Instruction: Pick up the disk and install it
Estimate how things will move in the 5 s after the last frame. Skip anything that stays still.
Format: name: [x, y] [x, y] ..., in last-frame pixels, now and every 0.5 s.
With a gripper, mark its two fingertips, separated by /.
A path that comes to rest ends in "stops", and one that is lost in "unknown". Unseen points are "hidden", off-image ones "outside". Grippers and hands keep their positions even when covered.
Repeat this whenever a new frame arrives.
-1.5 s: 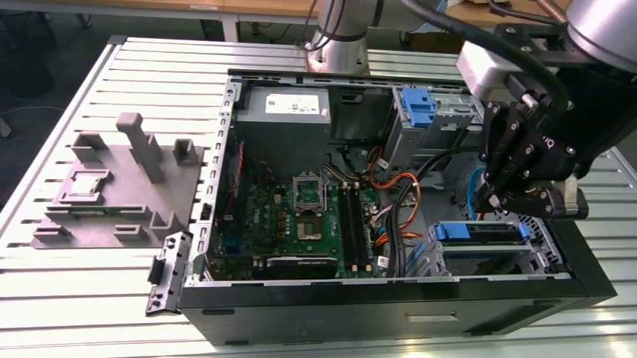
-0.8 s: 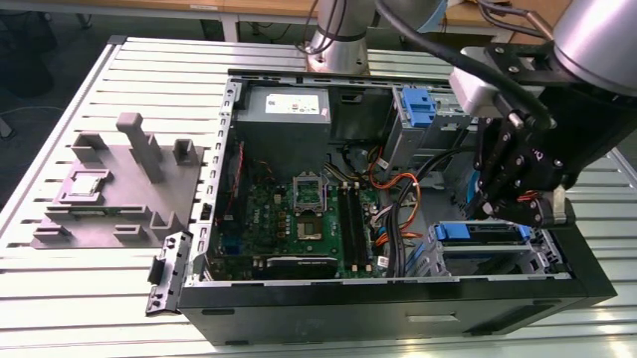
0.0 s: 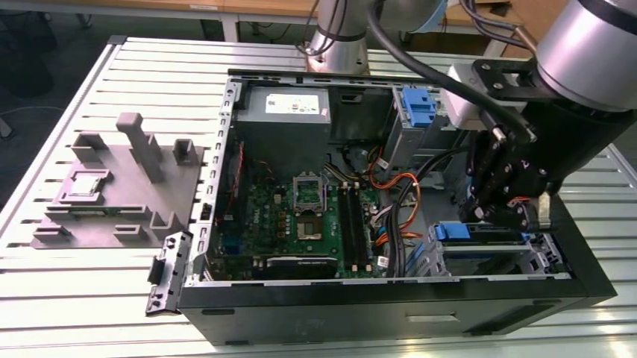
gripper: [470, 217]/[470, 217] [469, 218]/[469, 219] [469, 219]/[469, 219] [469, 219]/[469, 219] [474, 219]/[474, 219] [485, 219]/[485, 219] [486, 219]/[486, 219] [486, 218]/[487, 218] [492, 212]/[492, 213] stops

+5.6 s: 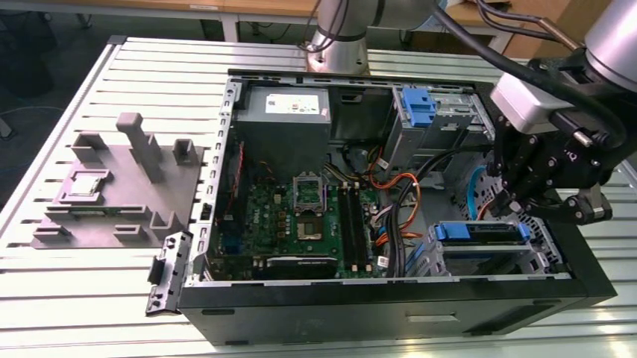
orange and red power cable: [489, 208] [489, 207] [490, 207] [491, 207] [491, 206] [493, 205] [497, 203] [501, 201] stops
gripper: [501, 210]/[501, 210] [502, 208]/[502, 208] [502, 208]/[502, 208] [507, 203]/[507, 203] [507, 202]/[507, 203] [510, 203]/[510, 203] [518, 200]/[518, 200] [525, 197]/[525, 197] [529, 196]/[529, 196] [533, 196]/[533, 196] [534, 196]/[535, 197]

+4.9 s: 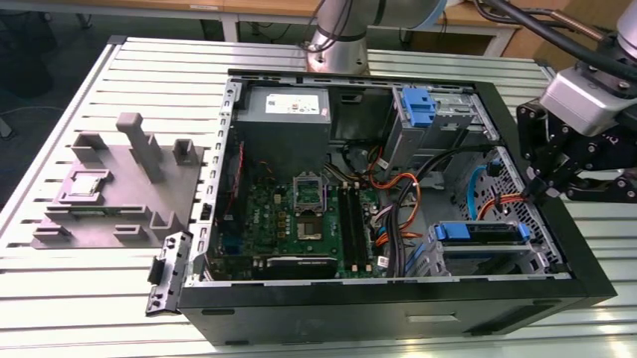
gripper: [533, 196]/[534, 197] [535, 192]/[540, 197] [536, 187]/[547, 197] [539, 185]/[551, 195] [536, 183]/[553, 197] [534, 184]/[552, 197] [539, 184]/[558, 196] stops

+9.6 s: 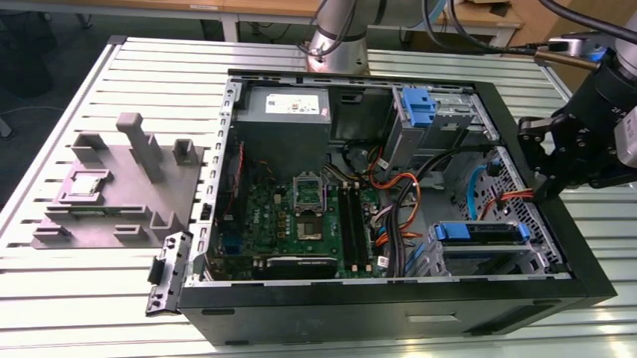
gripper: [543, 191]/[549, 193] [543, 191]/[549, 193] [534, 191]/[540, 193] [532, 192]/[538, 194] [533, 193]/[539, 195] [534, 194]/[540, 197] [534, 196]/[540, 199] [530, 196]/[536, 199] [530, 197]/[536, 201] [528, 198]/[534, 202] [524, 198]/[530, 202]

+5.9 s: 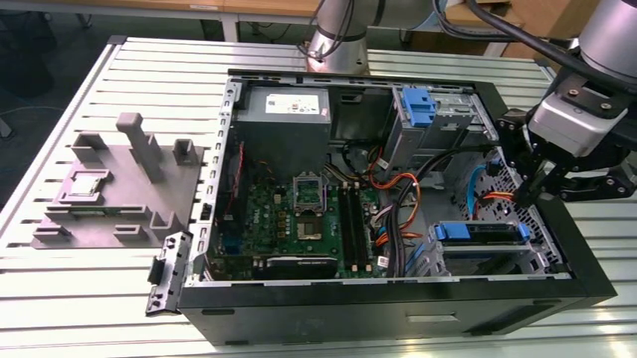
gripper: [522, 198]/[527, 202] [519, 199]/[524, 203] [518, 200]/[523, 204] [517, 201]/[522, 205] [517, 202]/[521, 207] [516, 203]/[521, 208] [515, 204]/[519, 208] stops

